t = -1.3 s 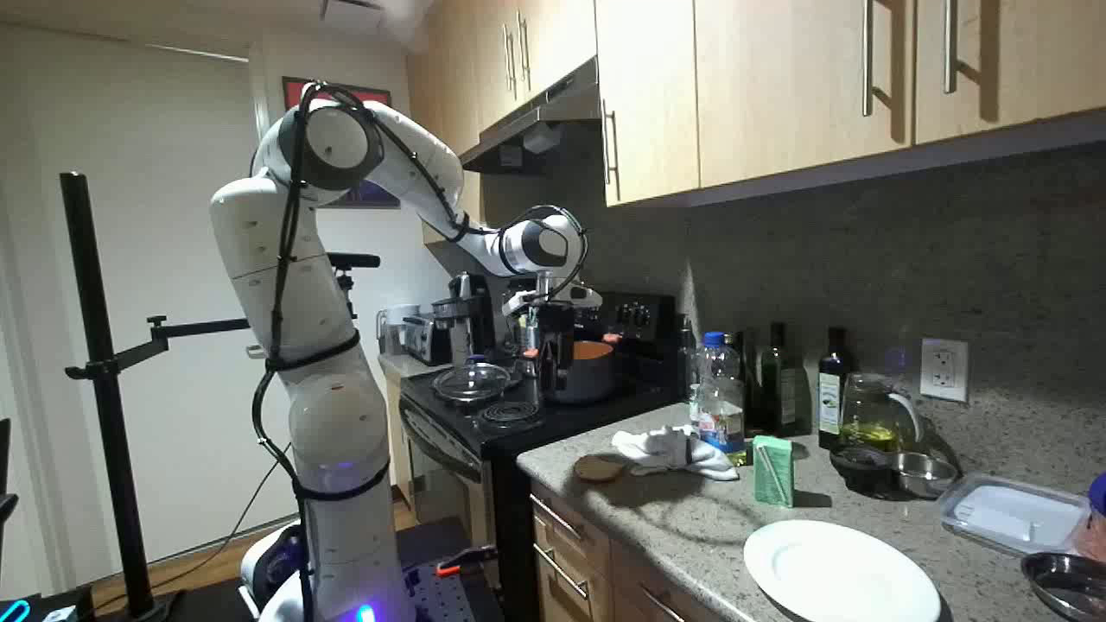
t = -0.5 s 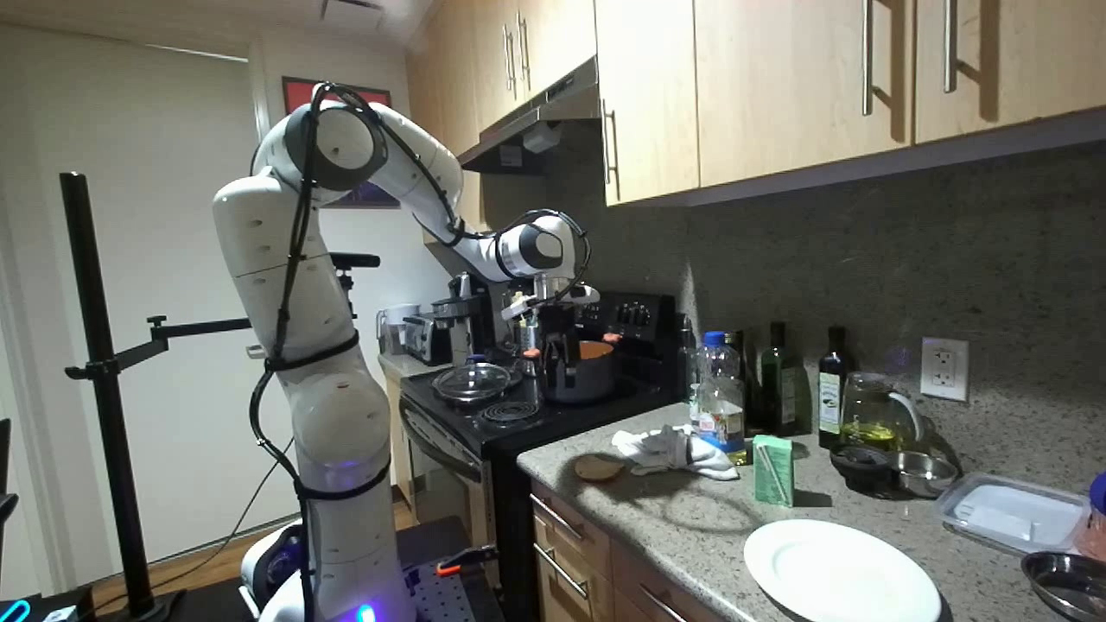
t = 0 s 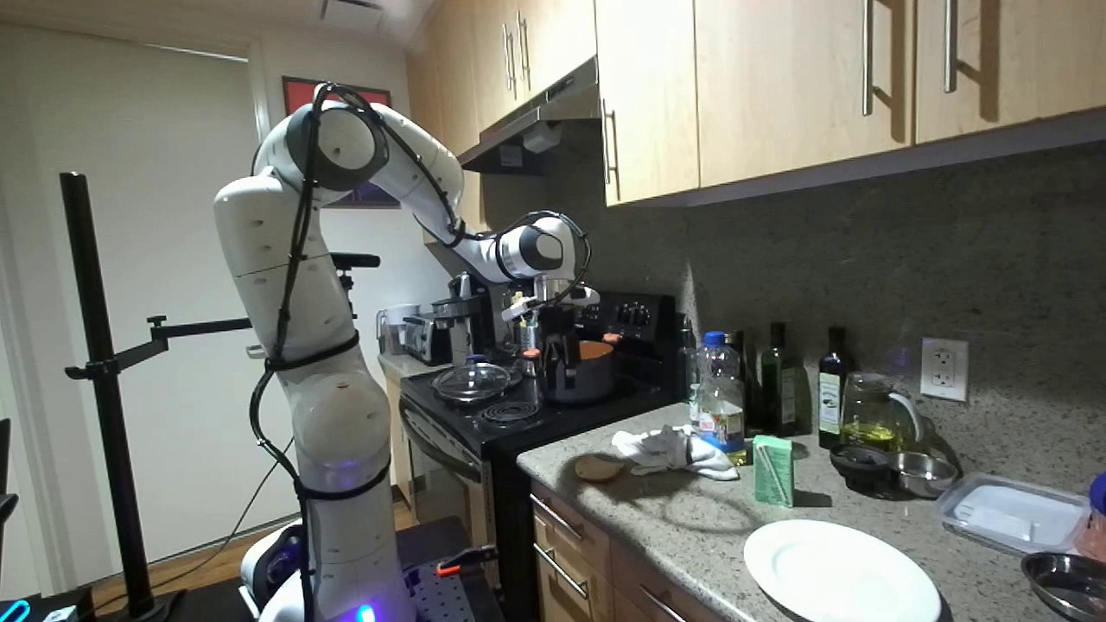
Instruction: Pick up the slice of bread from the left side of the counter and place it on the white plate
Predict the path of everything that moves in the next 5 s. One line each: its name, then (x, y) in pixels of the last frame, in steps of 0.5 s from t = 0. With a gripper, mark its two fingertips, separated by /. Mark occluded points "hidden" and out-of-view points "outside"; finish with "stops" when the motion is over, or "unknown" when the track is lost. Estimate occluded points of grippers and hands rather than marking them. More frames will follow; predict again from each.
gripper: (570, 388)/(552, 388) (570, 388)/(552, 388) (570, 388)/(552, 388) (570, 388)/(552, 388) (570, 388)/(552, 388) (573, 387)/(555, 387) (587, 383)/(567, 384) (604, 366)/(581, 370) (597, 364)/(570, 369) (588, 373)/(560, 378) (587, 389)/(559, 392)

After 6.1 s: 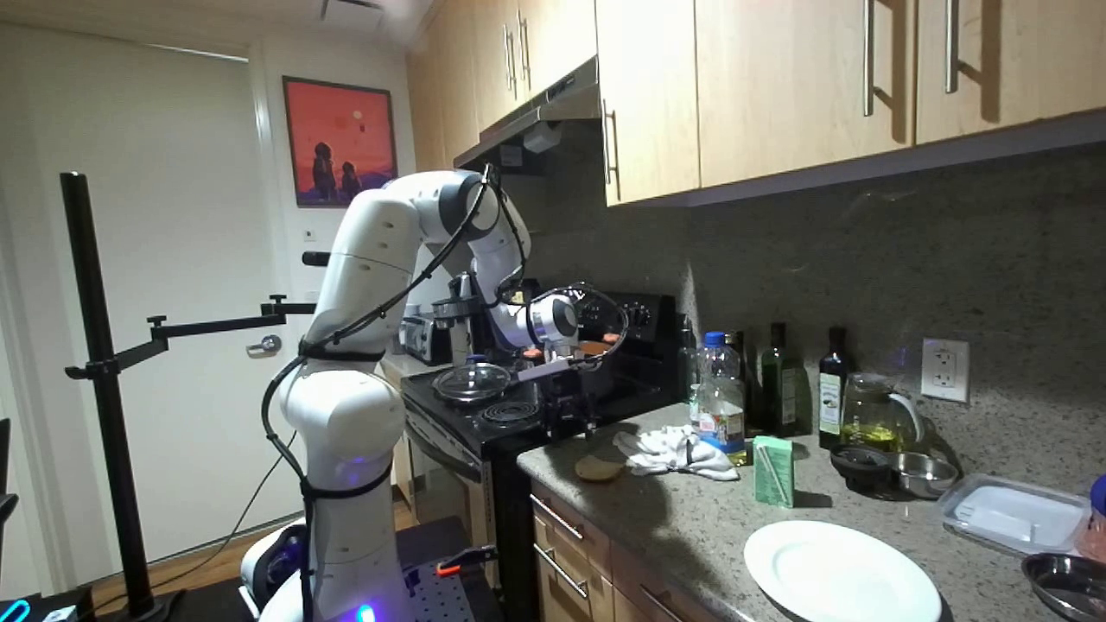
slice of bread: (598, 468) (598, 468) (598, 468) (599, 468) (602, 469) (612, 468) (628, 461) (626, 459) (626, 457) (631, 453) (636, 450)
gripper: (588, 441)/(557, 446) (594, 451)/(562, 455) (598, 455)/(566, 460) (592, 462)/(575, 464) (591, 463)/(584, 464) (599, 463)/(593, 464) (623, 447)/(617, 448) (624, 439)/(618, 440) (615, 446)/(611, 446) (613, 444)/(610, 444) (624, 438)/(620, 438)

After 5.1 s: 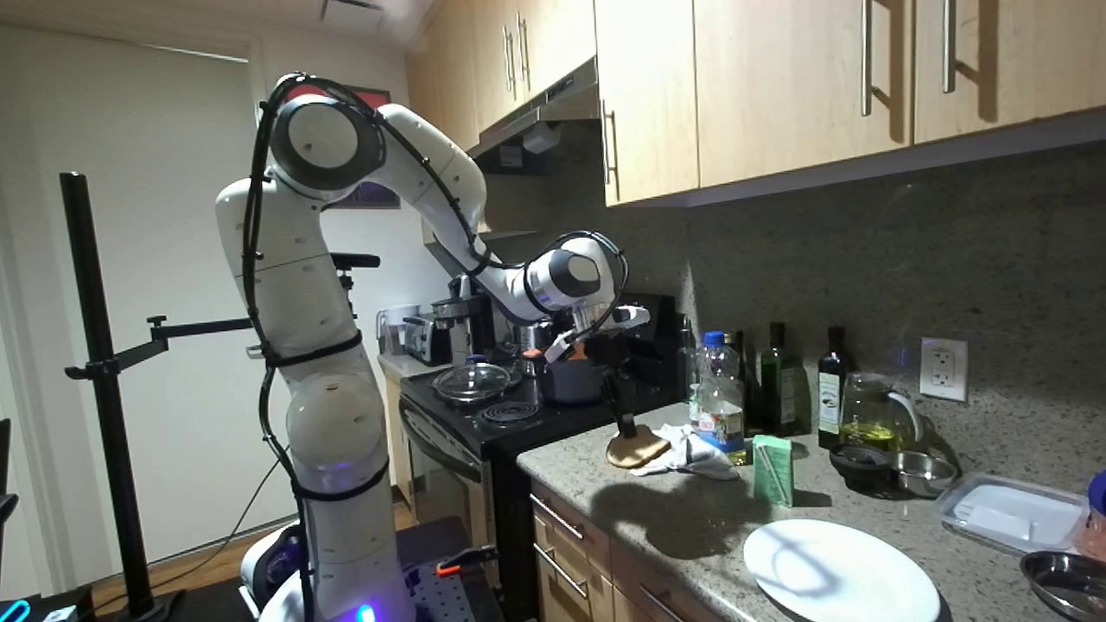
slice of bread: (638, 449) (677, 439) (717, 433) (731, 441) (741, 457) (774, 473) (797, 496) (800, 517) (806, 519) (823, 528) (837, 545)
gripper: (631, 435)/(628, 435) (668, 426)/(663, 428) (717, 422)/(713, 424) (721, 426)/(716, 428) (730, 443)/(726, 444) (766, 454)/(761, 455) (793, 483)/(788, 484) (790, 500)/(785, 500) (792, 503)/(787, 503) (818, 506)/(812, 506) (824, 531)/(818, 529)

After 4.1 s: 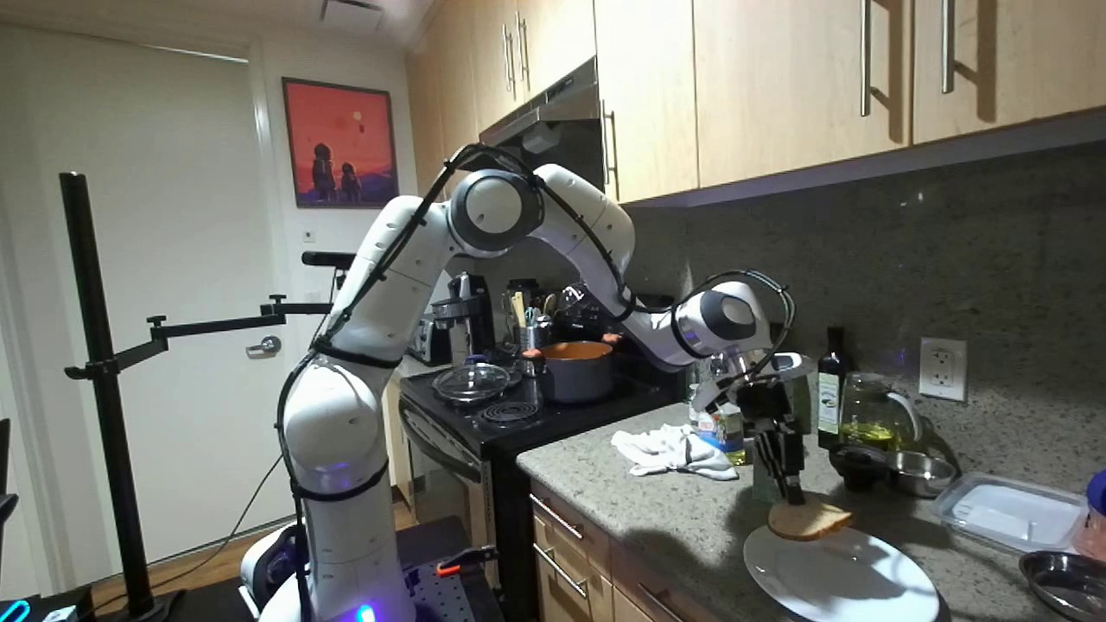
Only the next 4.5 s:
slice of bread: (809, 520) (828, 531) (840, 550) (847, 562) stops
gripper: (798, 502)/(792, 503) (819, 512)/(813, 512) (828, 534)/(822, 533) (842, 537)/(825, 532) (853, 512)/(822, 507) (824, 464)/(797, 469) (737, 445)/(720, 452) (660, 462)/(656, 453) (651, 468)/(646, 444) unknown

